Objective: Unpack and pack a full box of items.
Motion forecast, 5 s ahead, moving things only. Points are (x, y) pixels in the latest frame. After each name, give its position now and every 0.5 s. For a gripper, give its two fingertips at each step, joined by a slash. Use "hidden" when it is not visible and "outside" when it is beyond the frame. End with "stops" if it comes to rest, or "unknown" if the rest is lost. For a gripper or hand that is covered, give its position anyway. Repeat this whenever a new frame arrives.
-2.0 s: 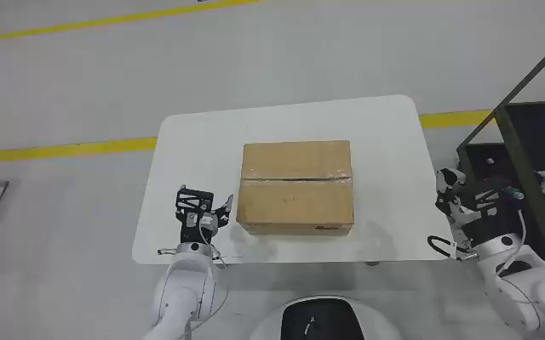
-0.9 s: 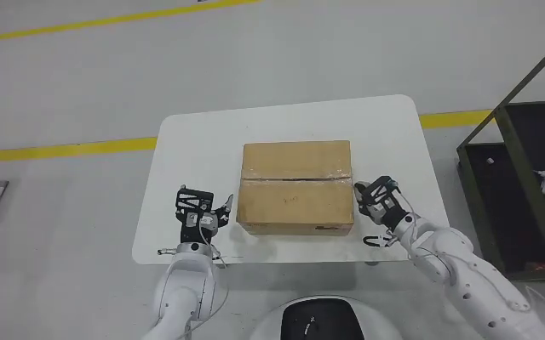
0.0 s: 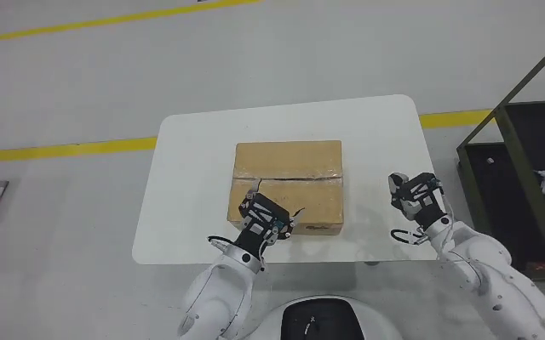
clear packing tape strip: (287, 178) (287, 178) (287, 178) (287, 178) (279, 177) (269, 175) (259, 173) (218, 161) (191, 159) (191, 166) (209, 172)
robot's left gripper: (252, 177)/(305, 211) (258, 178)/(310, 214) (314, 162)/(352, 205) (311, 152)/(338, 188) (322, 161)/(329, 172) (323, 168)/(323, 168) (280, 141)/(280, 141) (180, 120)/(181, 120) (129, 124)/(130, 124) (102, 141)/(134, 141) (117, 144)/(183, 154)
robot's right gripper: (389, 176)/(389, 176) (430, 184)/(430, 184) (437, 185)/(437, 185) (441, 184)/(441, 184) (440, 184)/(441, 183) (439, 185)/(439, 185) (437, 183)/(438, 183) (428, 179)/(429, 179) (425, 179)/(425, 179) stops

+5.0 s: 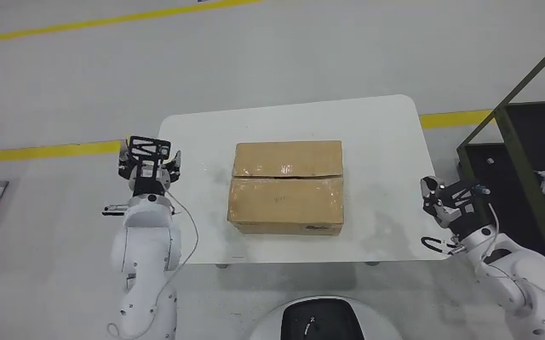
brown cardboard box: (286, 187) (286, 187) (286, 187) (286, 183) (296, 191) (306, 200) (307, 192) stops
clear packing tape strip: (209, 172) (218, 174) (218, 174) (218, 173) (227, 179) (230, 185) stops
robot's left gripper: (117, 144)/(183, 154) (254, 155)/(293, 190) (270, 144)/(297, 181) (278, 146)/(291, 165) (299, 160)/(299, 160) (304, 132)/(319, 159) (306, 94)/(323, 138) (303, 99)/(318, 141) (305, 91)/(326, 133) (268, 137)/(303, 180) (246, 160)/(286, 203)
robot's right gripper: (422, 179)/(422, 179) (427, 180)/(428, 179) (436, 181)/(436, 181) (436, 181)/(437, 180) (436, 180)/(437, 180) (436, 180)/(437, 180) (447, 182)/(447, 182) (448, 182)/(449, 182) (449, 179)/(449, 178) (410, 199)/(410, 199) (396, 208)/(396, 207)

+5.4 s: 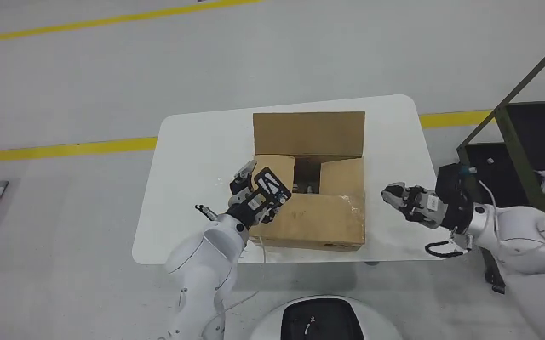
brown cardboard box: (307, 192) (307, 192) (307, 193) (308, 196) (309, 197) (309, 197) (307, 190) (302, 181) stops
robot's left gripper: (246, 160)/(286, 203) (246, 160)/(286, 203) (246, 160)/(286, 203) (246, 160)/(286, 203) (246, 160)/(286, 203) (246, 160)/(286, 203) (246, 160)/(286, 203) (235, 152)/(283, 195) (230, 150)/(279, 191) (233, 144)/(277, 183) (253, 155)/(287, 202)
robot's right gripper: (381, 191)/(381, 191) (361, 202)/(368, 185) (353, 214)/(356, 197) (350, 229)/(351, 213) (356, 224)/(357, 211) (346, 234)/(347, 221) (344, 221)/(344, 221) (356, 190)/(356, 189) (353, 201)/(353, 200) (357, 206)/(357, 206) (361, 220)/(374, 176)

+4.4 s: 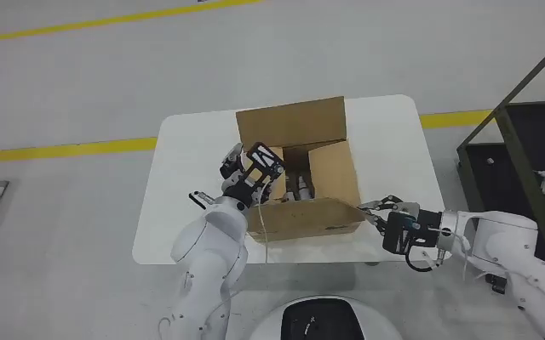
brown cardboard box: (300, 179) (299, 179) (299, 180) (300, 182) (301, 186) (301, 186) (301, 186) (300, 185) (293, 184) (301, 186) (313, 189)
clear bottle with blue and white label: (290, 200) (290, 200) (290, 200) (290, 200) (290, 200) (290, 200) (290, 200) (289, 200) hidden (293, 201) (305, 202)
gray spray bottle: (306, 200) (306, 200) (306, 200) (306, 200) (306, 200) (306, 200) (306, 200) (305, 200) (299, 198) (306, 200) (320, 203)
robot's left gripper: (232, 144)/(277, 183) (250, 153)/(286, 198) (266, 170)/(293, 222) (257, 178)/(285, 229) (260, 170)/(291, 221) (263, 169)/(294, 220) (277, 160)/(306, 207) (263, 154)/(287, 195) (262, 159)/(277, 180) (271, 169)/(271, 169) (274, 167)/(274, 167)
robot's right gripper: (356, 206)/(357, 205) (356, 219)/(364, 187) (377, 191)/(383, 167) (339, 220)/(339, 220) (335, 231)/(335, 231) (351, 196)/(351, 195) (383, 186)/(383, 186) (385, 185)/(385, 185) (383, 183)/(383, 182) (384, 177)/(384, 177) (384, 175)/(384, 175)

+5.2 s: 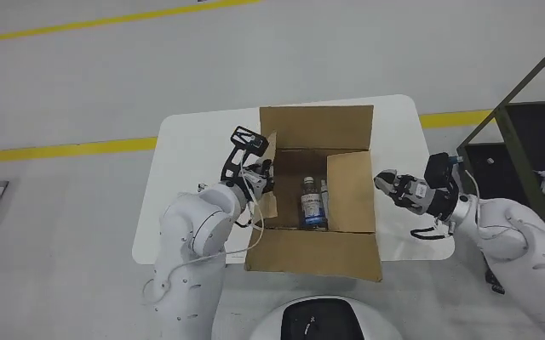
brown cardboard box: (317, 190) (314, 190) (313, 190) (313, 190) (313, 190) (311, 190) (301, 187) stops
clear bottle with blue and white label: (313, 203) (308, 203) (307, 203) (307, 203) (307, 203) (304, 203) (293, 202) stops
gray spray bottle: (326, 203) (325, 203) (325, 203) (325, 203) (325, 203) (322, 203) (308, 201) stops
robot's left gripper: (272, 167)/(273, 167) (226, 153)/(265, 172) (187, 157)/(236, 180) (187, 160)/(235, 183) (202, 144)/(254, 178) (260, 157)/(304, 206) (259, 157)/(303, 205) (305, 166)/(346, 211) (307, 169)/(348, 206) (317, 175)/(358, 190) (301, 177)/(341, 182)
robot's right gripper: (373, 178)/(374, 177) (354, 183)/(354, 183) (353, 184)/(353, 184) (372, 168)/(372, 168) (394, 176)/(394, 176) (364, 176)/(364, 176) (356, 171)/(356, 171) (385, 175)/(386, 175) (399, 186)/(399, 185) (397, 188)/(397, 188) (380, 195)/(381, 194)

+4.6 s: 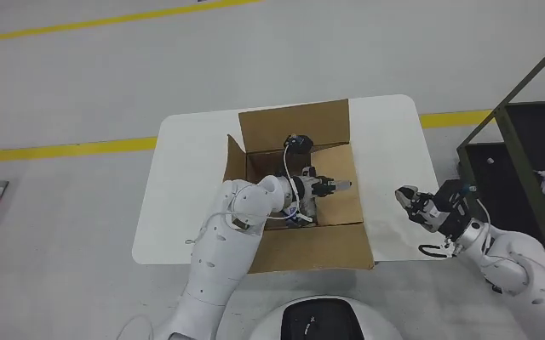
robot's left gripper: (313, 175)/(352, 185) (304, 179)/(343, 183) (318, 185)/(353, 185) (340, 177)/(376, 186) (382, 191)/(423, 222) (384, 200)/(425, 231) (379, 198)/(419, 226) (333, 175)/(376, 196) (305, 170)/(348, 192) (294, 173)/(338, 193) (274, 179)/(320, 197)
robot's right gripper: (395, 190)/(395, 190) (376, 196)/(376, 195) (361, 198)/(362, 197) (376, 186)/(382, 181) (429, 171)/(441, 158) (415, 165)/(425, 157) (400, 168)/(400, 168) (404, 163)/(404, 163) (402, 163)/(404, 162) (416, 164)/(426, 155) (421, 169)/(432, 158)

